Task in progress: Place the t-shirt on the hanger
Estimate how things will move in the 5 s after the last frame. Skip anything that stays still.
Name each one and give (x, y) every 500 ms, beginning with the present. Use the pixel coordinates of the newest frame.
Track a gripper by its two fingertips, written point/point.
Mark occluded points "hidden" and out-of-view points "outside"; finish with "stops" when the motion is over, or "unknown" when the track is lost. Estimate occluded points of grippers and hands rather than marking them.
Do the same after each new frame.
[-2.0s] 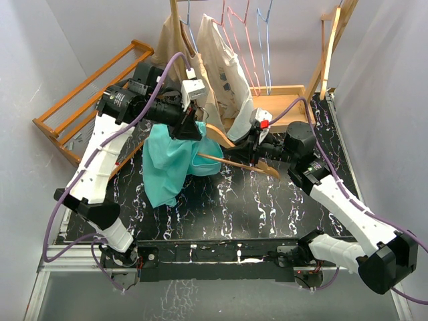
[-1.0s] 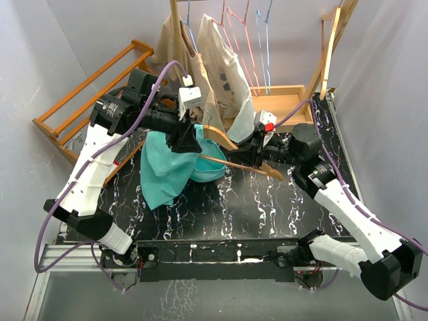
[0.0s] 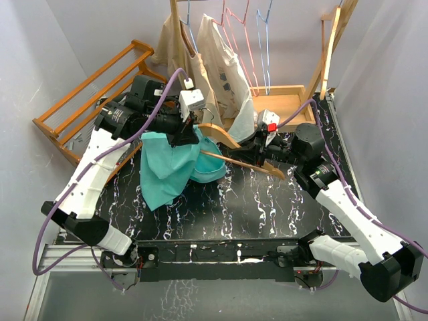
teal t-shirt: (174, 165) (178, 167) (180, 176) (181, 180) (181, 177) (181, 176) (182, 174) (183, 170) (183, 170) (183, 171) (184, 173)
wooden hanger: (213, 142) (214, 146) (214, 151) (213, 151) (211, 148) (210, 147) (211, 146) (211, 143) (212, 143) (212, 146) (211, 150)
robot's left gripper: (198, 139)/(199, 140) (194, 124)/(195, 125) (194, 123)/(195, 124) (189, 128)/(189, 129) (192, 133)/(193, 134) (198, 130)/(198, 131) (196, 133)/(197, 134) (198, 134)/(199, 135) (198, 131)/(198, 132) (196, 127)/(198, 130) (200, 131)/(201, 136)
robot's right gripper: (228, 151)/(229, 148) (228, 167)/(228, 164) (228, 167)/(229, 164) (230, 158)/(231, 155) (230, 156)/(231, 153) (230, 154)/(231, 151) (229, 152)/(230, 149) (228, 151)/(229, 148) (230, 151)/(231, 148) (229, 152)/(230, 149) (228, 155)/(229, 152)

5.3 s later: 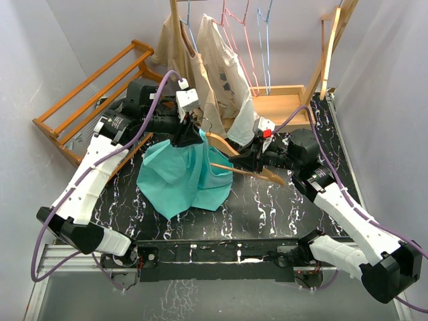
teal t-shirt: (184, 174) (185, 177) (185, 181) (186, 183) (186, 185) (177, 181) (167, 178) stops
wooden hanger: (211, 151) (211, 155) (210, 159) (209, 160) (208, 159) (200, 152) (191, 145) (188, 143) (186, 142) (188, 143) (189, 144)
robot's left gripper: (203, 135)/(205, 140) (205, 144)/(206, 148) (205, 147)/(205, 151) (208, 150)/(207, 157) (209, 154)/(208, 157) (205, 144)/(205, 147) (196, 140)/(196, 143) (192, 137)/(193, 140) (193, 136)/(194, 139) (195, 135)/(196, 138) (196, 139)/(197, 142)
robot's right gripper: (228, 158)/(229, 155) (228, 162)/(228, 159) (227, 164)/(228, 161) (226, 164)/(227, 161) (226, 163)/(227, 160) (225, 156)/(234, 138) (237, 138)/(252, 132) (239, 152)/(250, 153) (231, 160)/(239, 161) (223, 170)/(231, 173) (217, 156)/(223, 162)

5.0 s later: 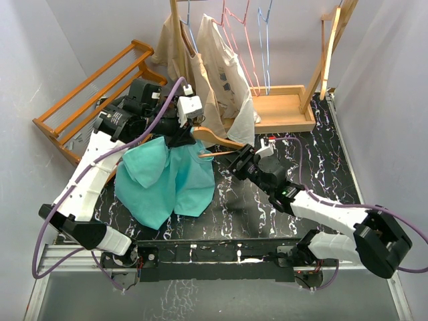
teal t-shirt: (165, 179) (164, 179) (164, 179) (166, 178) (168, 178) (171, 179) (175, 179) (173, 181) (164, 183) (165, 181) (169, 179)
wooden hanger: (189, 144) (189, 144) (188, 143) (188, 145) (187, 147) (187, 149) (187, 150) (185, 152) (181, 154) (185, 149) (191, 144)
robot's left gripper: (196, 139)/(197, 142) (195, 139)/(196, 142) (194, 139)/(195, 142) (192, 139)/(193, 142) (191, 144)/(192, 147) (189, 146)/(190, 149) (190, 145)/(190, 148) (189, 147)/(190, 150) (185, 149)/(186, 152) (189, 143)/(190, 146) (196, 138)/(198, 141)
robot's right gripper: (217, 156)/(223, 162) (212, 158)/(218, 165) (211, 157)/(213, 159) (216, 157)/(217, 158) (234, 155)/(235, 156) (248, 154)/(248, 155) (253, 156)/(254, 157) (259, 154)/(260, 155) (273, 159)/(274, 160) (244, 155)/(249, 161) (225, 160)/(230, 166)

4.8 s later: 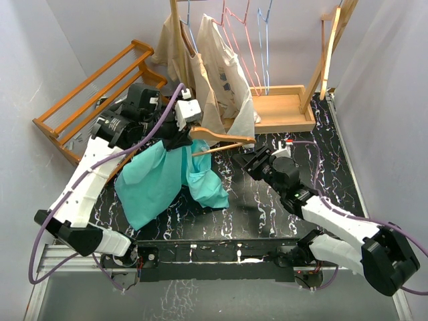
teal t-shirt: (167, 179) (170, 179) (171, 179) (171, 179) (171, 179) (174, 179) (176, 179) (178, 179) (180, 179) (180, 177) (181, 174)
robot's left gripper: (192, 140)/(193, 142) (198, 137)/(199, 140) (198, 137)/(199, 140) (195, 138)/(196, 140) (189, 144)/(190, 147) (187, 147)/(188, 151) stops
robot's right gripper: (234, 156)/(239, 162) (215, 159)/(220, 164) (205, 165)/(209, 167) (224, 159)/(225, 160) (240, 160)/(241, 161) (250, 155)/(250, 156) (256, 154)/(256, 155) (258, 154)/(259, 154) (260, 151)/(261, 152) (260, 147)/(262, 148) (253, 137)/(255, 137)

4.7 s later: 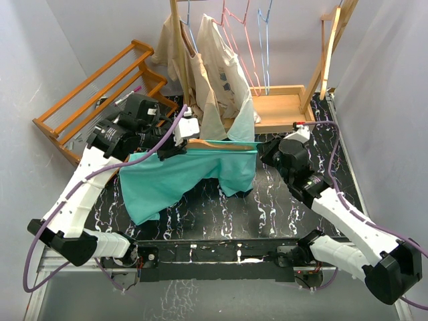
teal t-shirt: (181, 176) (181, 173) (180, 171) (180, 171) (181, 169) (181, 172) (183, 173) (186, 175) (190, 178) (194, 181) (194, 182)
wooden hanger: (189, 148) (191, 147) (193, 146) (196, 146) (198, 143) (201, 143) (202, 145) (203, 148) (204, 154) (206, 160) (206, 161)
robot's left gripper: (185, 148)/(185, 151) (186, 144)/(187, 147) (191, 142)/(192, 145) (195, 142)/(196, 144) (197, 135)/(198, 138) (201, 138)/(201, 140) (201, 139)/(202, 142) (201, 143)/(201, 146) (203, 154)/(203, 157) stops
robot's right gripper: (259, 145)/(261, 145) (249, 134)/(250, 135) (226, 134)/(228, 134) (221, 136)/(222, 136) (229, 133)/(231, 133) (222, 139)/(226, 138) (219, 139)/(228, 136) (218, 138)/(234, 133) (233, 134)/(251, 126) (243, 158)/(256, 145) (236, 173)/(244, 160)

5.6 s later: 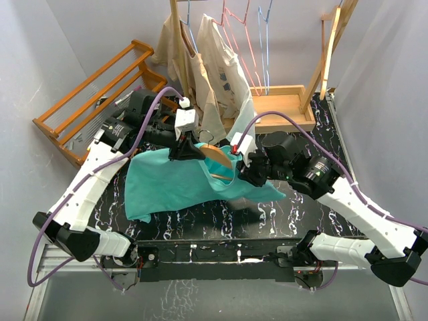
teal t-shirt: (194, 183) (199, 183) (196, 182) (196, 182) (199, 185) (201, 187) (202, 187) (207, 187) (213, 188) (218, 188) (223, 189)
wooden hanger: (207, 162) (208, 160) (203, 158) (202, 159) (202, 164) (204, 166) (205, 166) (208, 166) (213, 166) stops
robot's left gripper: (206, 152)/(206, 156) (201, 150)/(202, 156) (195, 150)/(196, 152) (197, 153)/(198, 155) (195, 158)/(196, 160) (196, 159)/(196, 161) (198, 158)/(198, 160) (199, 156)/(199, 158) (197, 157)/(198, 162) (196, 154)/(198, 164) (192, 159)/(193, 160)
robot's right gripper: (239, 174)/(241, 170) (244, 169)/(246, 164) (244, 164)/(245, 163) (242, 169)/(249, 158) (239, 164)/(247, 150) (233, 171)/(235, 158) (229, 170)/(231, 161) (229, 169)/(230, 166) (232, 166)/(233, 163) (235, 166)/(235, 163) (235, 164)/(236, 161)

